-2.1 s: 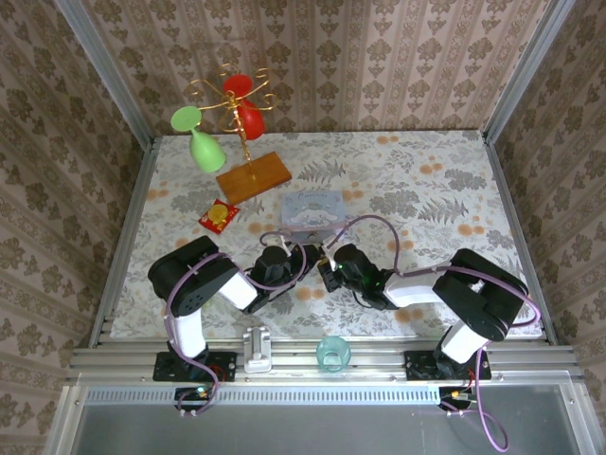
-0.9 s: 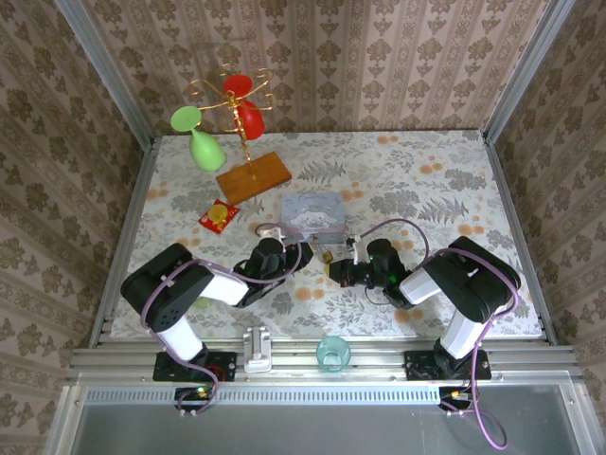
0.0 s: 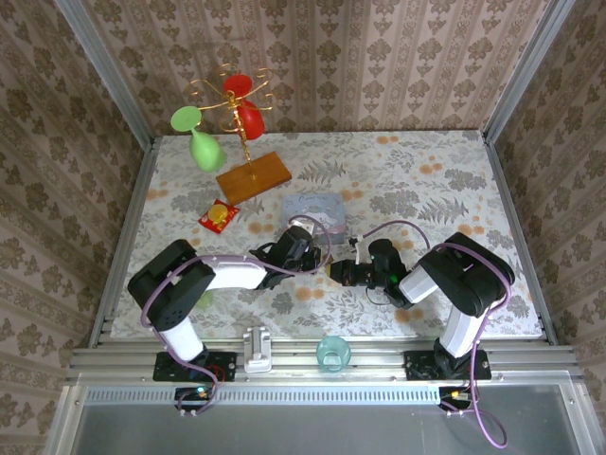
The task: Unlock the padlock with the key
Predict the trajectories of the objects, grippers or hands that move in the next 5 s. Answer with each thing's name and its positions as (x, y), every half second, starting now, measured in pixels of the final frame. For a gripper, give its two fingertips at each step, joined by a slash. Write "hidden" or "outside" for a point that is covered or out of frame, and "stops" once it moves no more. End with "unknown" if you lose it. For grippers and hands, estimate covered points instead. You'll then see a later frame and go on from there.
robot's left gripper: (312, 252)/(316, 252) (310, 254)/(315, 255) (305, 246)/(314, 247) (291, 246)/(301, 247) (293, 248)/(303, 249) (291, 246)/(301, 246) (291, 216)/(303, 219) (308, 211)/(319, 217) (308, 212)/(318, 219) stops
robot's right gripper: (327, 269)/(329, 269) (327, 266)/(333, 267) (327, 259)/(338, 258) (322, 259)/(335, 257) (320, 260)/(333, 258) (323, 259)/(331, 257) (326, 258)/(334, 259) (325, 254)/(332, 256) (324, 249)/(330, 252) (324, 243)/(330, 246) (328, 238)/(334, 242)

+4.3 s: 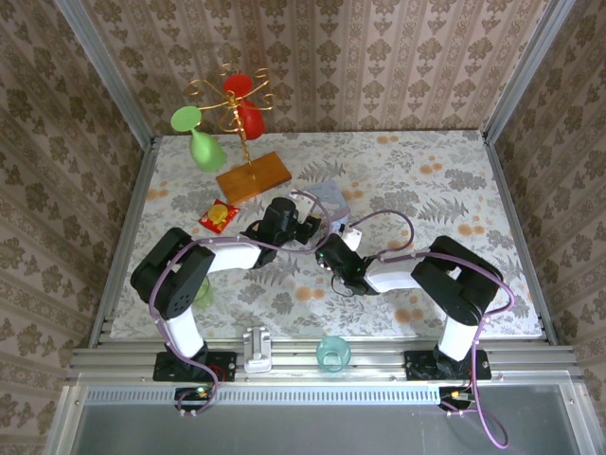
light blue tin box: (320, 209) (318, 208) (317, 208) (316, 208) (317, 208) (317, 207) (317, 207) (313, 204) (304, 202) (300, 202) (297, 202)
robot's left gripper: (306, 212)/(316, 218) (304, 212)/(314, 218) (305, 214)/(315, 220) (305, 214)/(315, 220) (304, 215)/(314, 221) (304, 214)/(314, 220) (303, 214)/(313, 220) (298, 213)/(309, 219) (287, 210)/(298, 215) (279, 210)/(291, 214) (278, 210)/(290, 215)
robot's right gripper: (325, 246)/(331, 249) (325, 241)/(331, 244) (331, 232)/(337, 236) (338, 225)/(344, 229) (339, 223)/(345, 227) (338, 220)/(344, 224) (346, 216)/(350, 222) (350, 208)/(356, 213) (359, 242)/(367, 242) (373, 250)/(381, 250) (362, 243)/(369, 244)

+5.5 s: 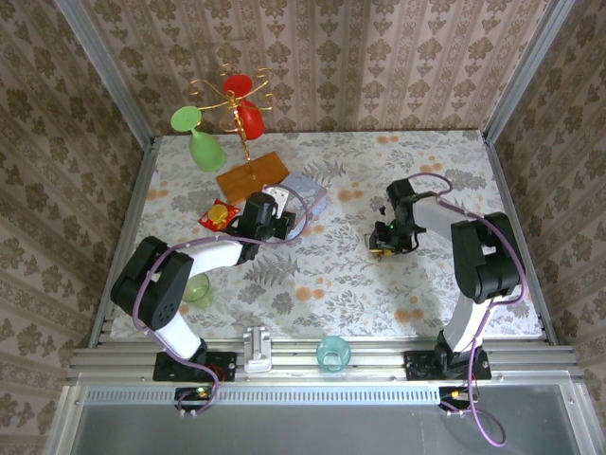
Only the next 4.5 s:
brass padlock: (377, 248) (381, 251) (387, 250) (391, 249) stops
light blue tin box: (294, 202) (294, 203) (290, 203) (289, 202) (289, 201) (283, 193) stops
robot's left gripper: (278, 210)/(290, 215) (270, 215)/(300, 227) (252, 234)/(282, 242) (231, 234)/(261, 232) (250, 238)/(281, 240) (240, 226)/(270, 223) (235, 223)/(265, 218) (210, 212)/(244, 208) (166, 228)/(200, 223) (177, 223)/(209, 220)
robot's right gripper: (374, 249)/(381, 251) (378, 252)/(387, 251) (383, 251)/(395, 249) (389, 250)/(401, 248) (389, 250)/(403, 249) (390, 250)/(406, 249) (390, 238)/(411, 238) (408, 211)/(444, 216) (424, 222)/(458, 228) (412, 211)/(444, 215)

